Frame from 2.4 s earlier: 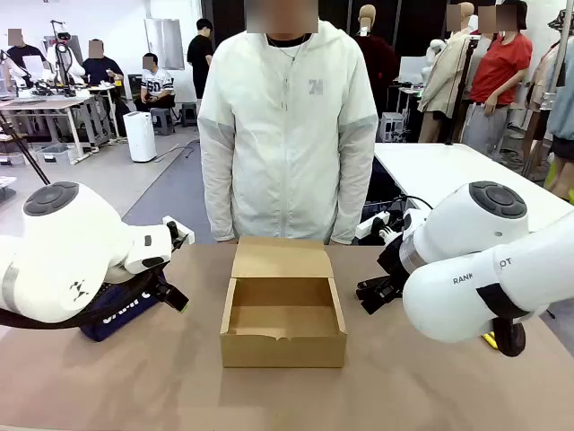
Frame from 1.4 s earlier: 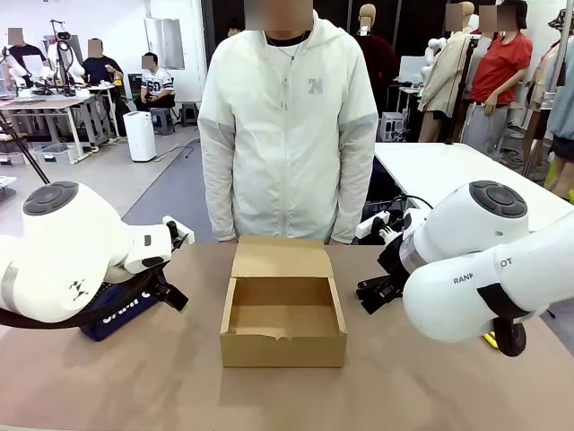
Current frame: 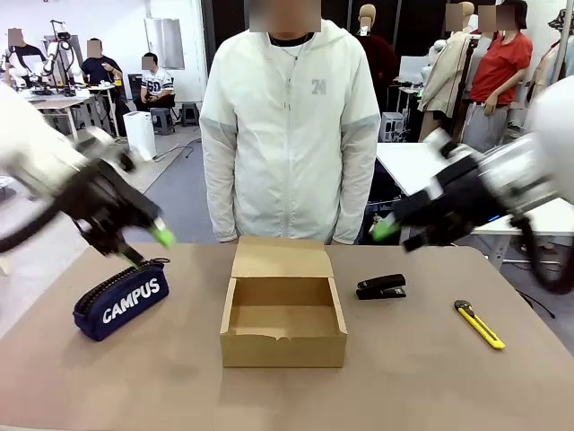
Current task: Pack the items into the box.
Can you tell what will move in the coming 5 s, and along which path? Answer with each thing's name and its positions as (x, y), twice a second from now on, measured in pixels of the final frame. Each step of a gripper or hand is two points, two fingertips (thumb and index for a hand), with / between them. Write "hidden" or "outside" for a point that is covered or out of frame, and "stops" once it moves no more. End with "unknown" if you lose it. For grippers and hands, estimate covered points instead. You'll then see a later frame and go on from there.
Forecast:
hand on the left: (237, 247)/(231, 256) (237, 247)/(231, 256) (237, 247)/(231, 256) (235, 247)/(229, 256) (223, 248)/(217, 257) (217, 249)/(211, 258) (220, 250)/(214, 259) (233, 247)/(227, 256) (239, 246)/(233, 255) (248, 246)/(242, 255) (244, 246)/(238, 255)
hand on the right: (333, 249)/(337, 258) (335, 236)/(339, 246) (337, 224)/(340, 233) (339, 217)/(345, 228) (344, 235)/(363, 252) (348, 244)/(373, 265) (350, 243)/(374, 263) (349, 238)/(366, 258) (347, 243)/(355, 255) (348, 246)/(353, 256) (345, 247)/(350, 257)
robot's left gripper: (165, 238)/(139, 258) outside outside outside stops
robot's right gripper: (409, 246)/(382, 228) outside outside outside outside outside outside (481, 249)/(442, 242) (472, 255)/(434, 256) (438, 260)/(405, 264) (405, 258)/(376, 262)

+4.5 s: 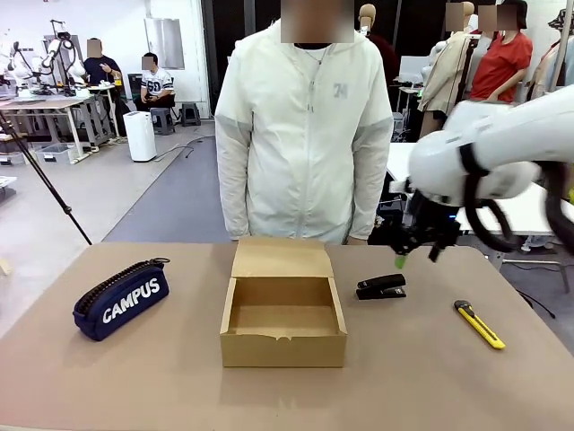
black stapler: (381, 287) (381, 287) (381, 287) (381, 287) (381, 287) (381, 287) (381, 287) (385, 294) (394, 286) (423, 245) (431, 219)
hand on the left: (248, 246)/(242, 255) (244, 246)/(238, 255) (238, 247)/(233, 256) (237, 245)/(231, 255) (236, 244)/(231, 254) (235, 242)/(231, 253) (234, 242)/(230, 252) (238, 242)/(232, 252) (241, 243)/(236, 254) (241, 245)/(236, 255) (236, 247)/(231, 256)
hand on the right: (348, 246)/(353, 256) (345, 247)/(350, 257) (337, 246)/(342, 256) (332, 245)/(338, 255) outside outside outside outside outside (337, 244)/(343, 254) (331, 245)/(337, 255)
robot's right gripper: (438, 260)/(405, 264) (405, 258)/(376, 262) (397, 255)/(390, 270) (391, 248)/(398, 266) (376, 257)/(385, 278) (377, 287)/(386, 306) (379, 287)/(387, 304) (382, 295)/(386, 303) (387, 295)/(389, 302) (423, 246)/(423, 252) (438, 222)/(439, 228)

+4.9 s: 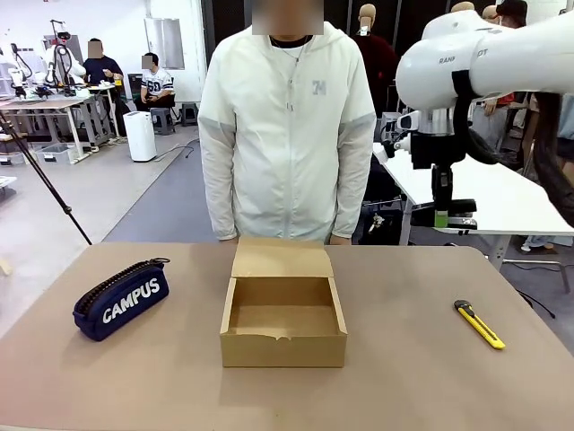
black stapler: (444, 215) (379, 235) (314, 255) (284, 289) (283, 317) (284, 324) stops
hand on the right: (331, 244)/(337, 255) (331, 247)/(336, 257) (330, 249)/(336, 258) outside outside outside (330, 249)/(335, 258) (331, 249)/(336, 258) (335, 242)/(339, 251) (342, 226)/(344, 235) (350, 210)/(350, 219)
robot's right gripper: (442, 218)/(442, 224) (417, 222)/(415, 228) (309, 244)/(307, 253) (286, 286)/(286, 295) (282, 317)/(281, 327) (284, 308)/(283, 327) (293, 278)/(291, 301) (404, 227)/(394, 231) (557, 263)/(566, 237) (566, 295)/outside (569, 284)/outside

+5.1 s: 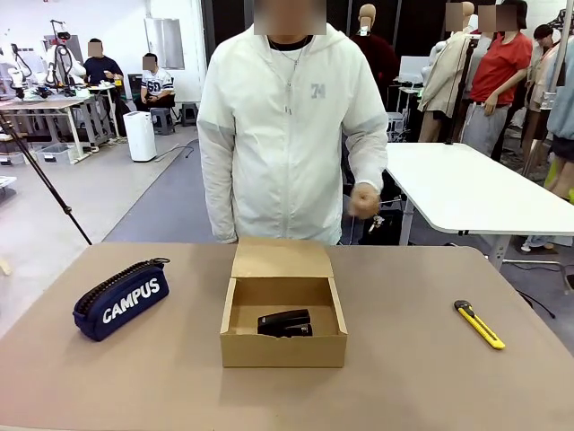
hand on the left: (238, 250)/(232, 259) (229, 250)/(223, 259) outside outside (220, 250)/(214, 259) (229, 248)/(223, 258) outside outside (240, 249)/(235, 258) (240, 249)/(234, 258) outside
hand on the right: (352, 207)/(351, 215) (405, 258)/(433, 271) (415, 268)/(449, 280) (419, 265)/(454, 276) (406, 257)/(437, 268) (375, 247)/(395, 257) (345, 245)/(354, 255) (341, 245)/(348, 255) stops
robot's right gripper: (569, 284)/outside (569, 285)/outside (569, 285)/outside (523, 299)/(499, 281) (554, 336)/(509, 342) outside/(552, 360) (568, 332)/(522, 339) (513, 336)/(471, 332) (496, 328)/(457, 327) (497, 321)/(460, 322) (496, 317)/(460, 321)

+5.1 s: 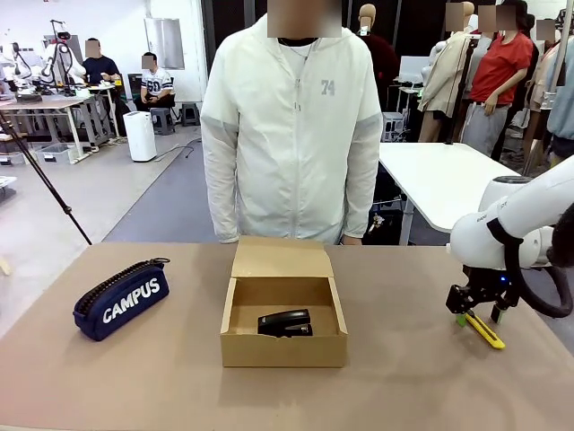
yellow utility knife: (479, 324) (481, 324) (485, 324) (490, 319) (511, 296) (523, 292) (494, 275) (361, 245) (295, 271) (285, 281) (285, 294)
robot's right gripper: (494, 319)/(461, 322) (484, 317)/(468, 319) (482, 317)/(471, 318) (481, 316)/(471, 317) (505, 285)/(495, 288) (511, 285)/(501, 287) (481, 268)/(471, 271) (349, 240)/(342, 246) (275, 271)/(273, 277) (278, 281)/(277, 287) (281, 277)/(280, 294)

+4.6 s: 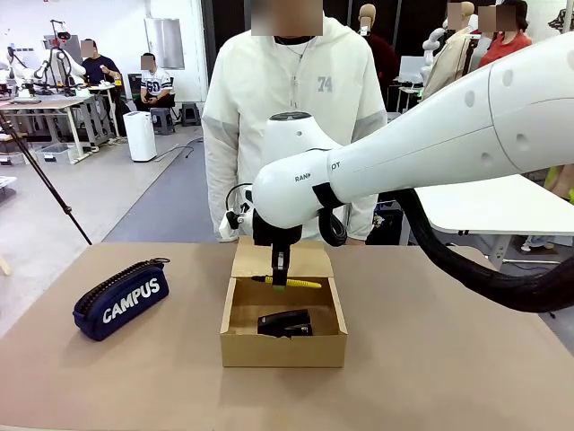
yellow utility knife: (286, 282) (284, 297) (283, 312) stops
hand on the left: (238, 249)/(232, 258) (238, 248)/(233, 257) (239, 248)/(233, 257) (237, 247)/(232, 256) (236, 245)/(230, 255) (237, 241)/(233, 250) (250, 225)/(255, 223) (190, 220)/(174, 235) (182, 220)/(165, 239) (186, 222)/(173, 240) (190, 223)/(181, 241)
hand on the right: (347, 247)/(352, 257) (346, 247)/(351, 257) (344, 247)/(350, 257) (342, 246)/(349, 256) (341, 246)/(347, 256) (338, 246)/(345, 256) (331, 245)/(337, 256) (323, 245)/(329, 256) (322, 246)/(328, 257) stops
robot's left gripper: outside outside outside outside outside outside outside outside outside outside (81, 221)/(43, 251)
robot's right gripper: (279, 282)/(278, 288) (282, 276)/(280, 295) (285, 270)/(283, 297) (350, 251)/(337, 267) (478, 268)/(453, 252) (516, 287)/(510, 244) (511, 291)/(503, 249) stops

